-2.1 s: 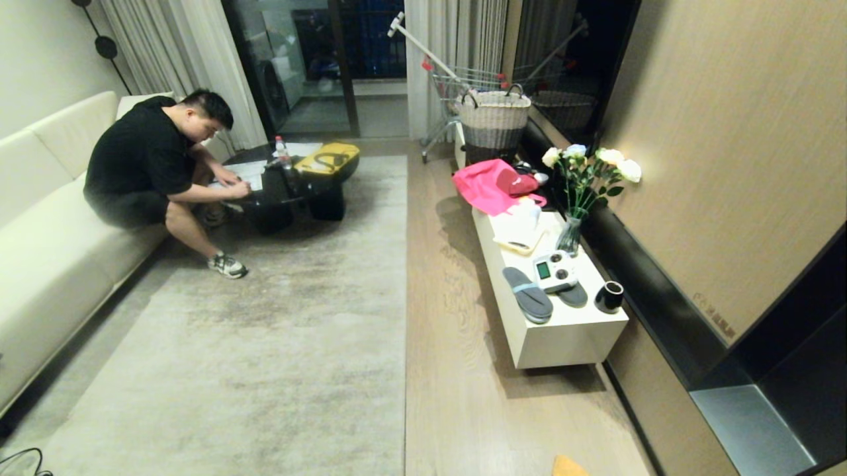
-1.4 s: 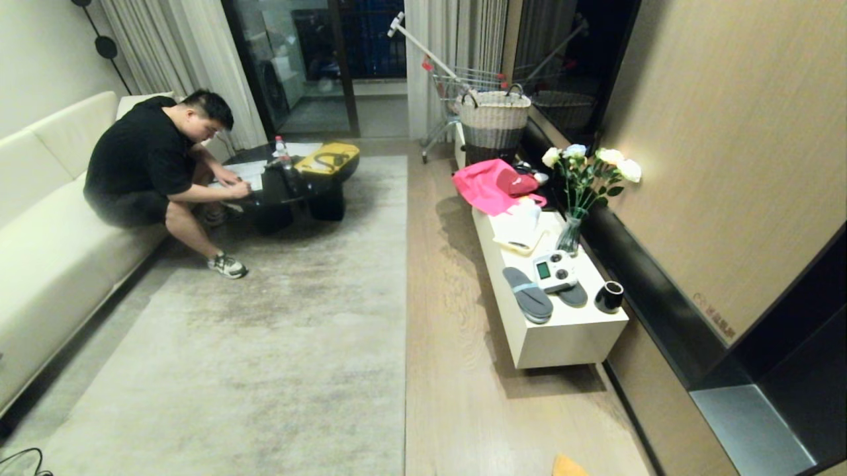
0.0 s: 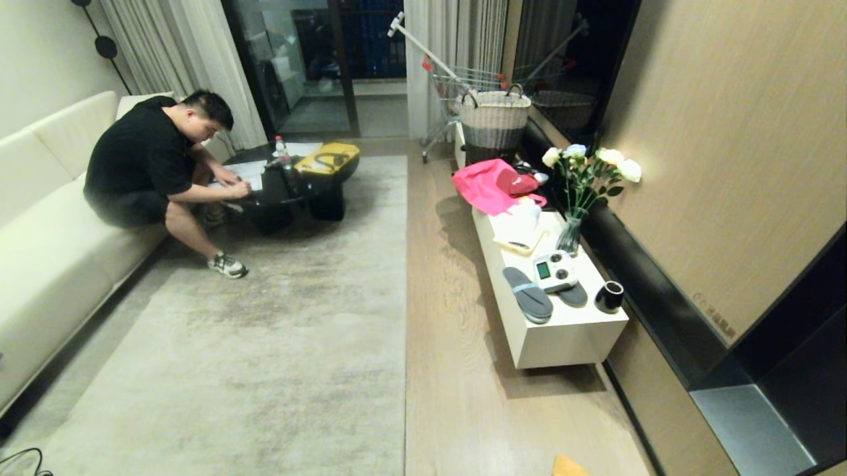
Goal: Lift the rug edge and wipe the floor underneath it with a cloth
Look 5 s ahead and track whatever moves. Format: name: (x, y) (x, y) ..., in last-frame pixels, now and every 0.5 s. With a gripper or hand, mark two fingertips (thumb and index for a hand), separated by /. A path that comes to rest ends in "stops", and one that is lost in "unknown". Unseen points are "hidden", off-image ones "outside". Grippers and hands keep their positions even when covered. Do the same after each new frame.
orange cleaning cloth: (573, 473) (573, 473) (573, 473) (573, 473) (575, 471) (577, 469) (580, 467) (584, 464) (590, 457) (599, 449) (607, 439)
hand of seated person on the left: (246, 185)/(251, 189) (246, 185)/(251, 189) (246, 185)/(251, 189) (245, 183)/(250, 187) (244, 179)/(249, 183) (243, 174)/(248, 179) (241, 169)/(246, 175) (232, 162)/(238, 168) (115, 159)/(118, 168) (104, 134)/(108, 143) (98, 117)/(104, 125)
hand of seated person on the right: (228, 181)/(242, 181) (228, 181)/(242, 181) (228, 181)/(242, 181) (227, 179)/(242, 179) (225, 176)/(240, 175) (222, 174)/(238, 172) (220, 169)/(236, 167) (216, 161)/(231, 159) (208, 140)/(220, 140) (183, 119)/(196, 119) (159, 101)/(171, 101)

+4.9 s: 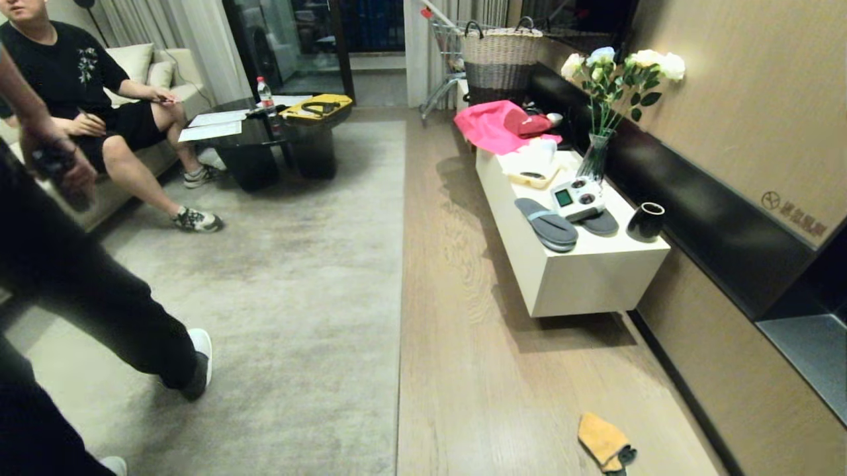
orange cleaning cloth: (606, 440) (611, 435) (612, 435) (613, 434) (613, 434) (613, 431) (615, 413) (617, 394) (621, 376) (627, 358) (633, 342)
hand of seated person on the left: (98, 119)/(105, 127) (97, 110)/(104, 117) (100, 116)/(107, 124) (105, 114)/(113, 121) (113, 118)/(123, 124) (102, 116)/(102, 126) outside outside outside outside outside
hand of seated person on the right: (161, 102)/(175, 102) (143, 98)/(154, 99) (141, 111)/(150, 115) (143, 110)/(153, 115) (141, 109)/(151, 113) (131, 78)/(140, 83) outside outside outside outside outside
hand of person in black trousers: (93, 172)/(78, 185) (46, 85)/(45, 97) (24, 66)/(30, 78) outside outside outside outside outside outside outside outside

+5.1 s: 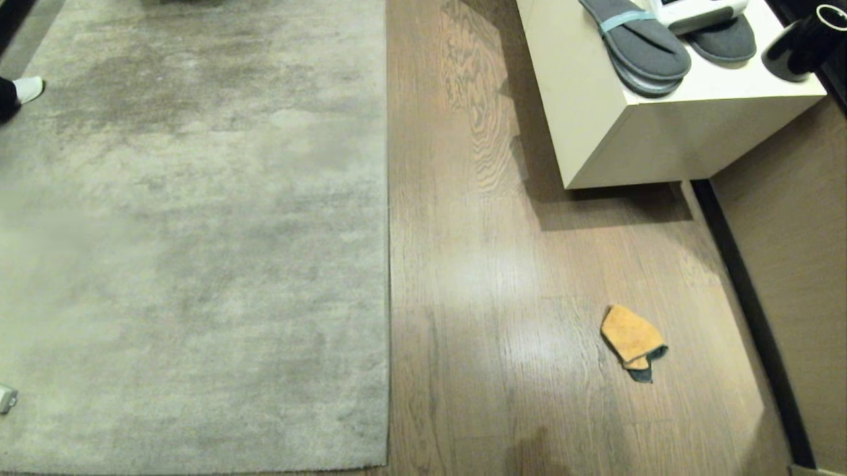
orange cleaning cloth: (634, 340) (643, 323) (654, 307) (668, 292) (688, 278) (709, 264) (726, 254) (735, 250) stops

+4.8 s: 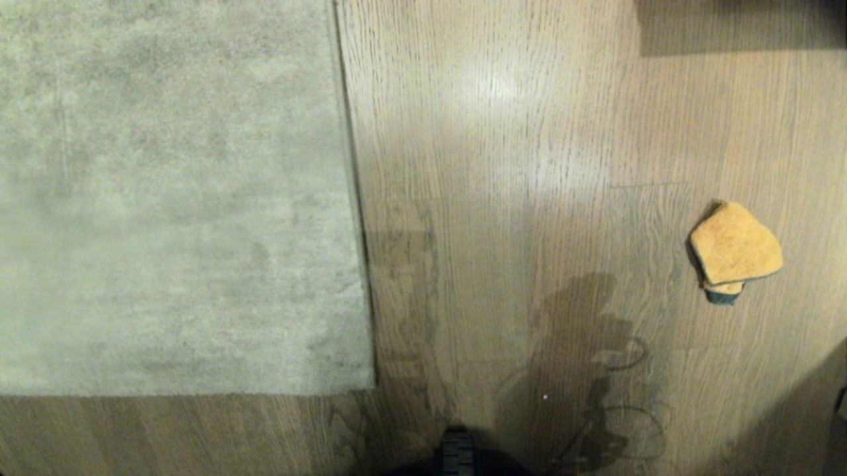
robot's right gripper: outside outside outside outside outside outside outside (818, 391)/(821, 391) (767, 336)/(769, 337) (758, 305)/(785, 311) (771, 291)/outside

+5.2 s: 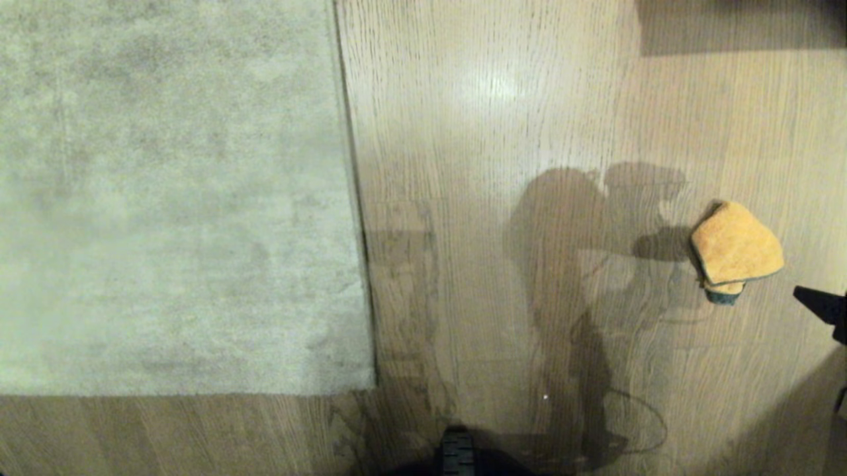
orange cleaning cloth: (735, 250) (735, 250) (735, 250) (735, 250) (735, 250) (735, 248) (735, 245) (742, 244) (756, 244) (770, 244) (803, 263)
robot's right gripper: (773, 293)/outside (742, 294)/(831, 312) (717, 286)/(798, 305) (698, 273)/(771, 293) (690, 259)/(759, 277) (688, 247)/(756, 267) (688, 246)/(745, 262) (704, 248)/(728, 255) (715, 249)/(728, 252) (737, 246)/(750, 249) (778, 254)/(795, 257)

